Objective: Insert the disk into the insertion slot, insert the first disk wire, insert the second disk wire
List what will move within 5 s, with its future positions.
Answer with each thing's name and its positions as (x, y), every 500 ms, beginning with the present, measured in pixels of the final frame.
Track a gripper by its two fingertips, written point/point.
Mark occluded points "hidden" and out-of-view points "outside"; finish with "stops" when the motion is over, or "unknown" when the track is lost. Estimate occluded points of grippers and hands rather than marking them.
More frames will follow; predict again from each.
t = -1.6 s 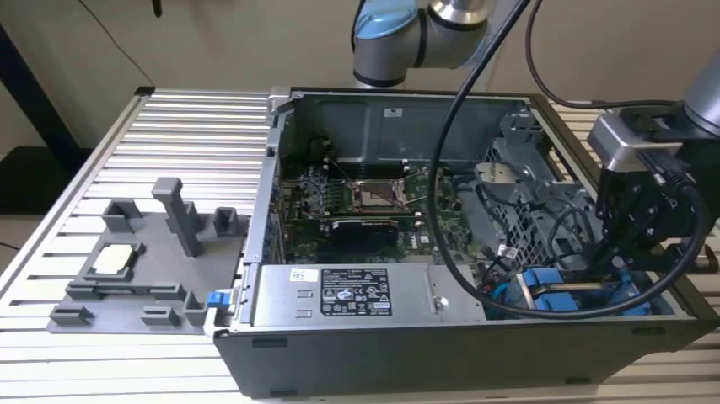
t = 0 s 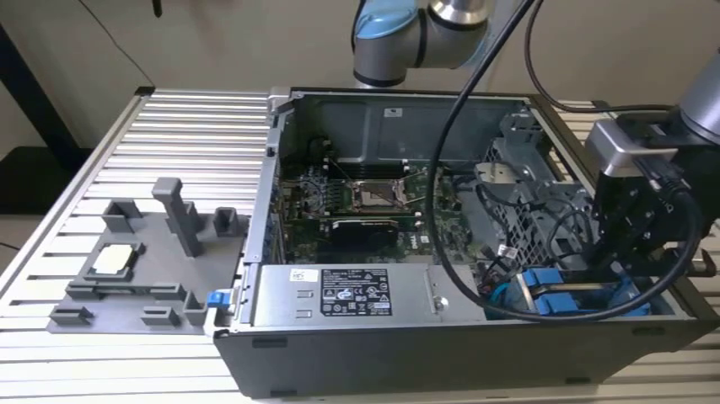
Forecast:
gripper: (599, 258)/(606, 271) (608, 247)/(616, 260) (620, 234)/(629, 247) (626, 226)/(636, 239) (625, 224)/(634, 237) (617, 214)/(625, 226) (608, 203)/(616, 214) (602, 196)/(610, 207) (594, 196)/(602, 207) (582, 197)/(589, 208) (567, 197)/(574, 208)

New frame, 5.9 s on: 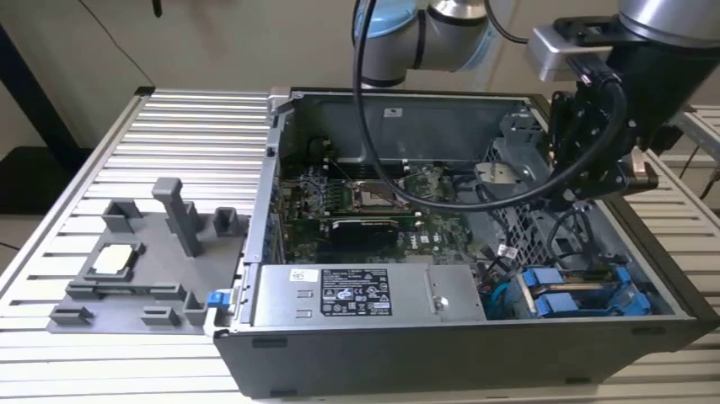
gripper: (552, 194)/(559, 205) (546, 193)/(553, 205) (539, 193)/(546, 205) (535, 195)/(542, 206) (533, 196)/(540, 207) (528, 196)/(534, 207) stops

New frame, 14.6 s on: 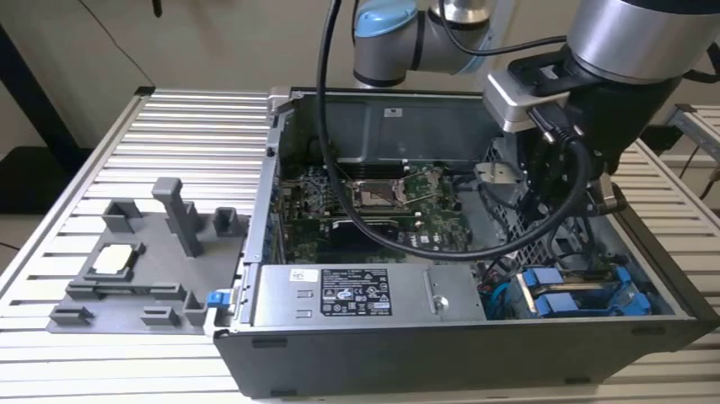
black disk wire: (501, 211) (500, 211) (499, 211) (499, 211) (499, 211) (499, 211) (501, 212) (505, 216) (510, 219) (513, 221) (517, 223)
gripper: (533, 210)/(536, 214) (533, 207)/(536, 211) (530, 203)/(537, 213) (529, 203)/(536, 213) (530, 203)/(532, 207) (530, 203)/(533, 207) (533, 208)/(535, 213) (537, 218)/(540, 222) (542, 227)/(545, 231) (545, 234)/(549, 239) (548, 240)/(552, 244)

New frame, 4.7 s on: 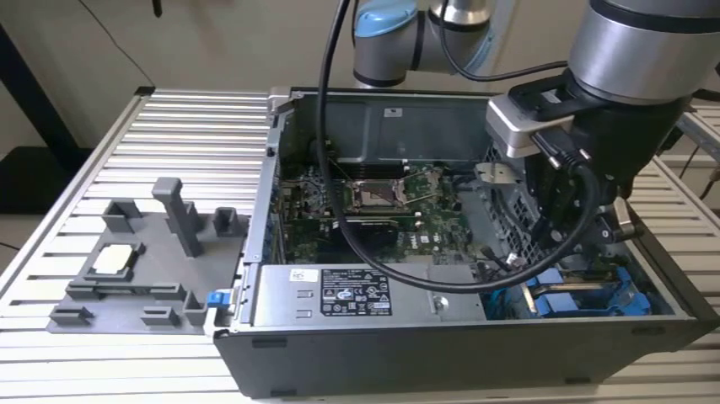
black disk wire: (514, 222) (519, 223) (524, 224) (529, 225) (534, 226) (537, 227) stops
gripper: (547, 237)/(550, 241) (551, 244)/(554, 248) (560, 256)/(564, 260) (565, 259)/(569, 263) (572, 257)/(576, 262) (576, 255)/(580, 259) (577, 259)/(580, 263) stops

